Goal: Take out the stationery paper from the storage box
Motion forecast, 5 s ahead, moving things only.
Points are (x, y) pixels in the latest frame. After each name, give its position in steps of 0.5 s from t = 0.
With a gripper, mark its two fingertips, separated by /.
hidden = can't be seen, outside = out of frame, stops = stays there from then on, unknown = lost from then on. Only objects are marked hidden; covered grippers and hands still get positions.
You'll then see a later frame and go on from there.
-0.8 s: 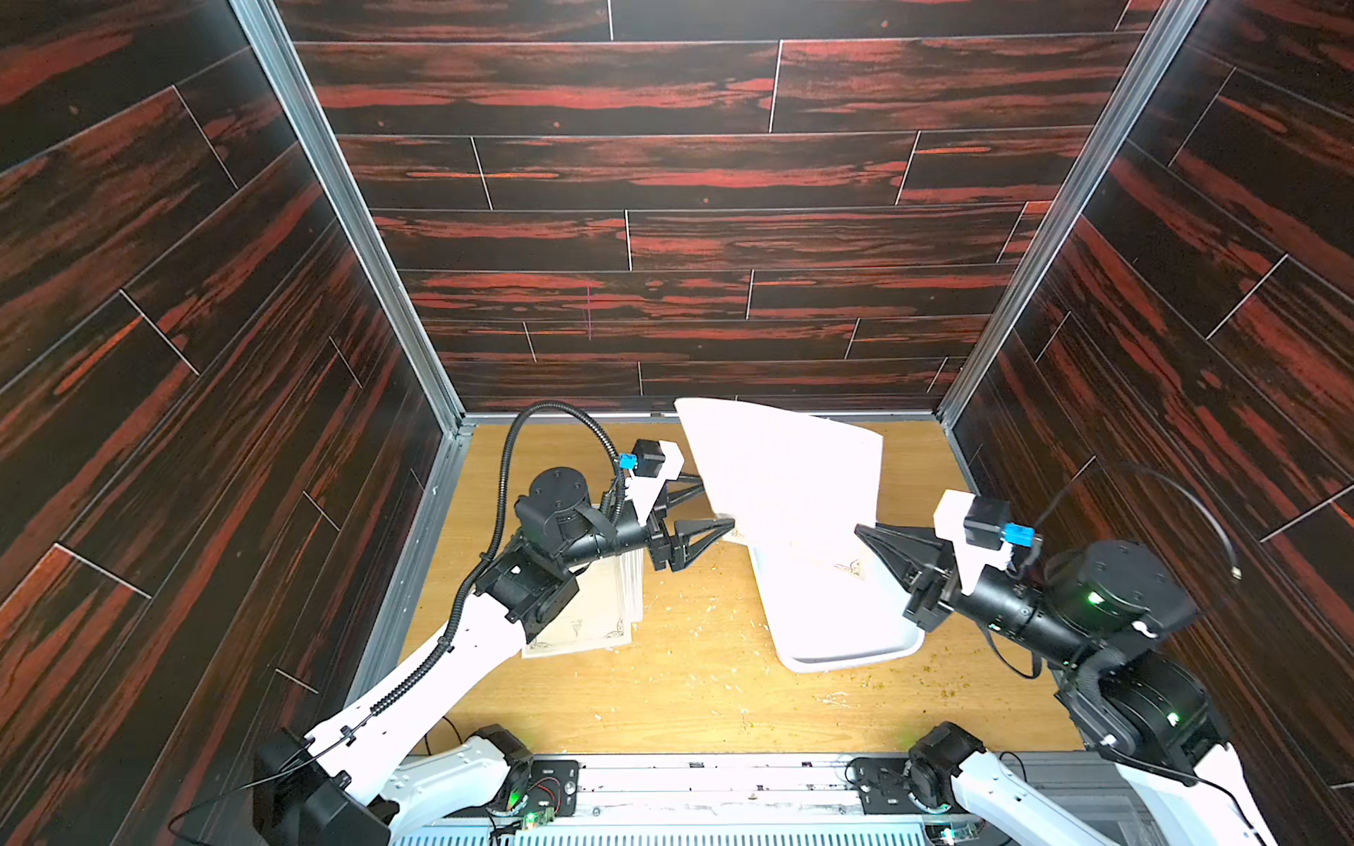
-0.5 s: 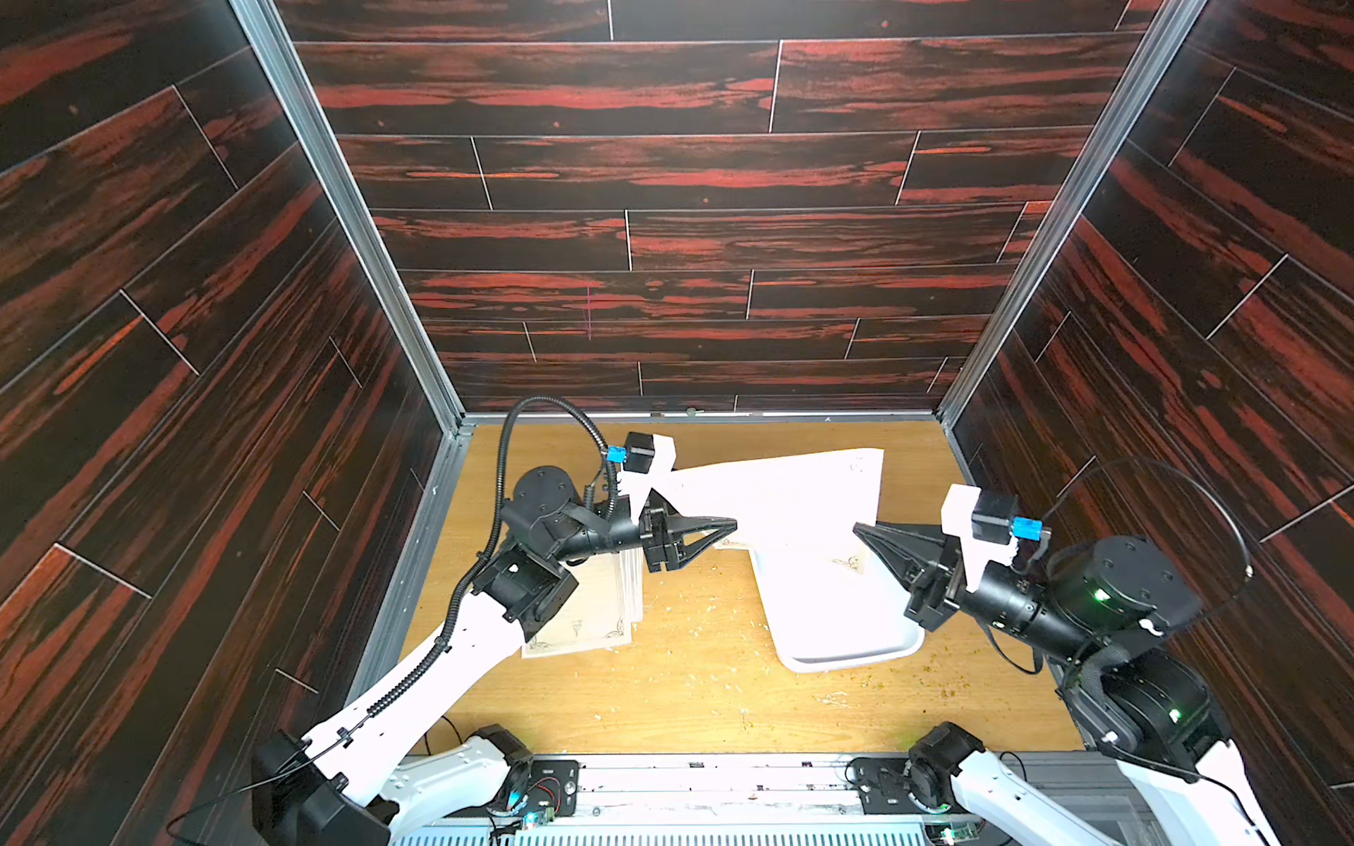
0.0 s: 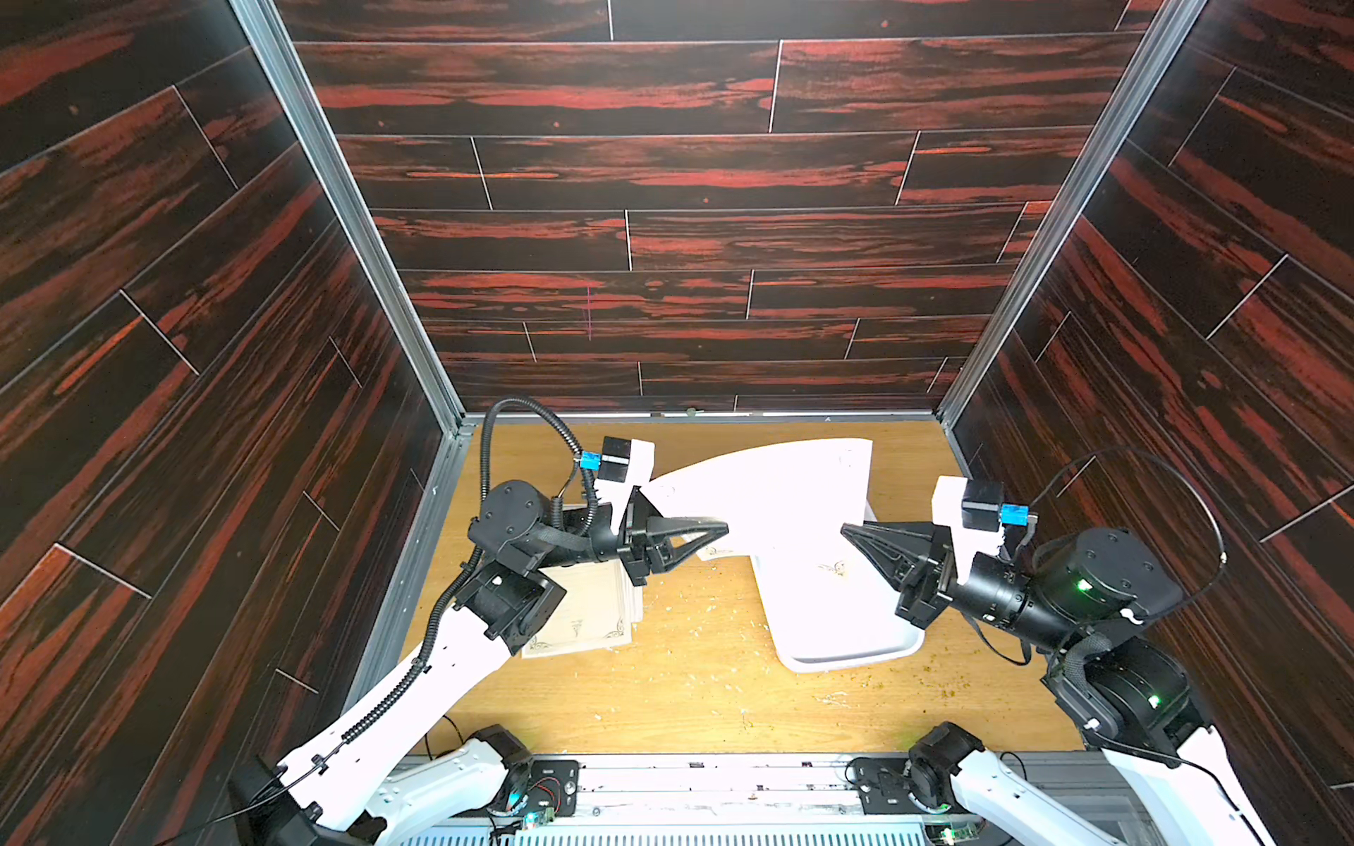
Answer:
cream stationery paper sheet: (764, 505) (753, 491) (755, 484) (690, 470) (616, 501) (586, 538) (580, 556) (579, 569) (576, 578) (575, 588) (575, 590)
robot's left gripper: (722, 501)/(724, 525) (717, 497)/(721, 520) (714, 513)/(714, 514) (653, 486)/(653, 487) (593, 507)/(593, 507) (567, 539)/(567, 539) (581, 551)/(581, 551) (570, 563)/(570, 563) (557, 579)/(557, 579) (526, 585)/(547, 577) (486, 557)/(512, 550)
robot's right gripper: (843, 524)/(843, 524) (834, 521)/(834, 521) (835, 513)/(837, 508) (815, 468)/(837, 446) (802, 467)/(830, 461) (805, 474)/(833, 471) (810, 481)/(838, 480) (812, 481)/(840, 481) (813, 482)/(843, 481) (815, 483)/(845, 483) (829, 465)/(861, 464)

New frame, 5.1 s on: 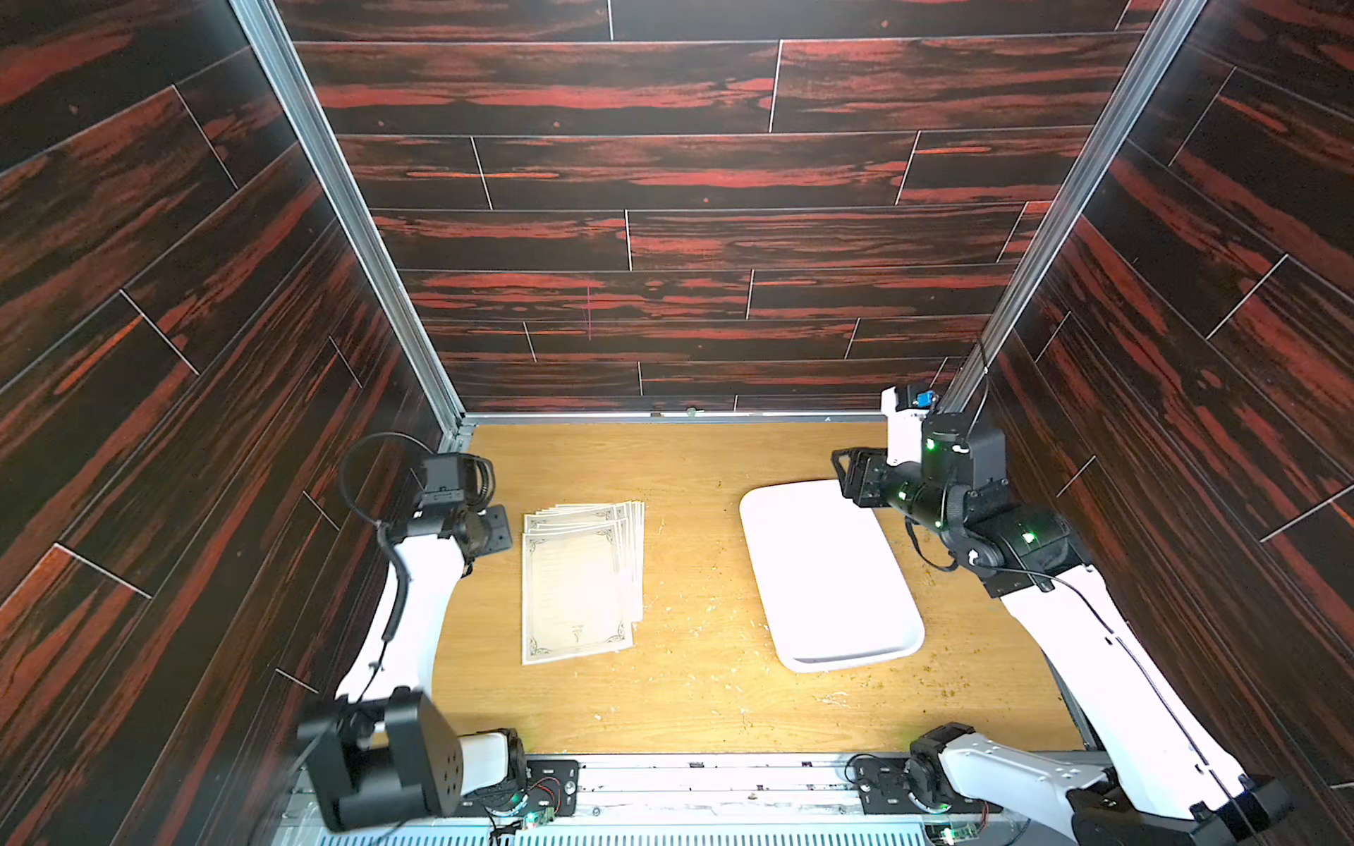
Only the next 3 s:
robot's left gripper: (475, 541)/(501, 534) (463, 545)/(491, 532) (485, 543)/(513, 534) (509, 537)/(535, 532) (497, 535)/(544, 526) stops
robot's right gripper: (835, 455)/(869, 455) (894, 478)/(931, 486) (902, 554)/(936, 562) (895, 539)/(928, 542) (898, 515)/(939, 524) stops

